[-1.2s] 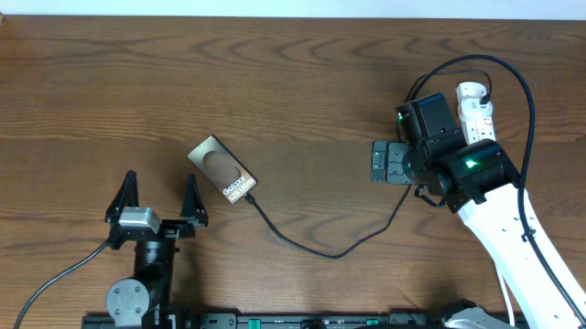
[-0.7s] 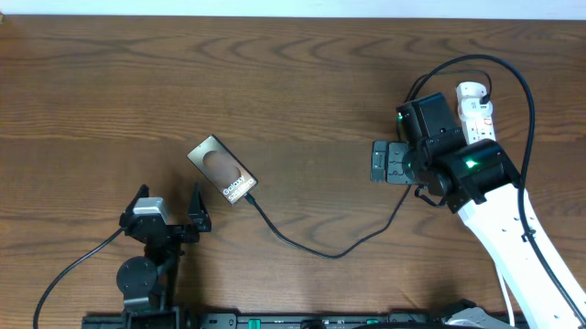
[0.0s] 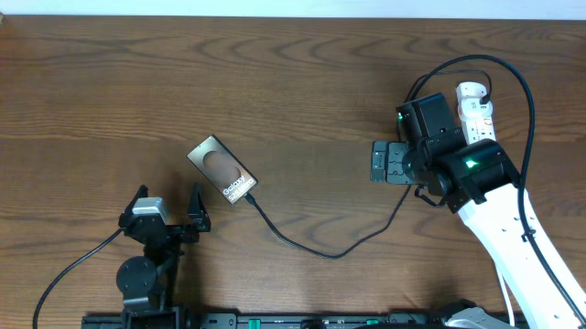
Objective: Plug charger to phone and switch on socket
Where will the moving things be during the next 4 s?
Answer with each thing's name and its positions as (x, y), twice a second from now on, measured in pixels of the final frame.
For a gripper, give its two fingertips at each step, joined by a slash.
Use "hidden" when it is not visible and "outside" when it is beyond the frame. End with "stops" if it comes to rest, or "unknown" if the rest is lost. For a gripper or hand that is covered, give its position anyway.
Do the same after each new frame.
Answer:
robot's right gripper: (377, 159)/(428, 162) (379, 158)/(431, 161) (391, 123)/(439, 124) (439, 164)/(487, 172) (444, 183)/(492, 193) stops

